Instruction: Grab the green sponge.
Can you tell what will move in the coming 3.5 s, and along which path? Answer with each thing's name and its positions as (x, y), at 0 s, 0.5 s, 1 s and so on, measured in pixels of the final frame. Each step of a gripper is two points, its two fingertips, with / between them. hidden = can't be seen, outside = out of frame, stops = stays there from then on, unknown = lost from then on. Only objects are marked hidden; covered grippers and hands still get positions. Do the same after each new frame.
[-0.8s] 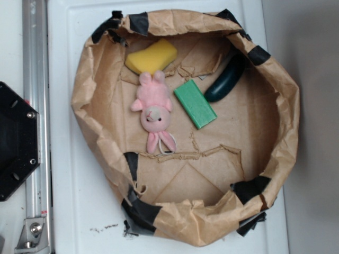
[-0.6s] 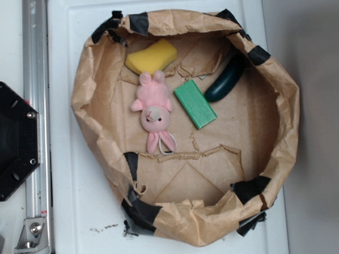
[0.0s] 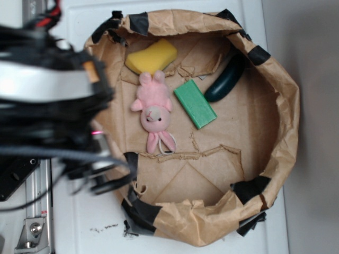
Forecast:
yellow and green sponge: (151, 57) hidden hidden hidden (151, 57) (151, 64) (151, 76) (183, 99)
pink plush bunny: (154, 110) (154, 110) (154, 110) (154, 110) (154, 110) (153, 117) (147, 128) (148, 120)
black robot gripper: (85, 146)/(71, 82) (162, 111)/(144, 59) (162, 100)/(144, 52) (163, 89)/(144, 45) (163, 77)/(144, 38) (158, 79)/(145, 50) (154, 88)/(145, 66) (185, 112)/(174, 87)

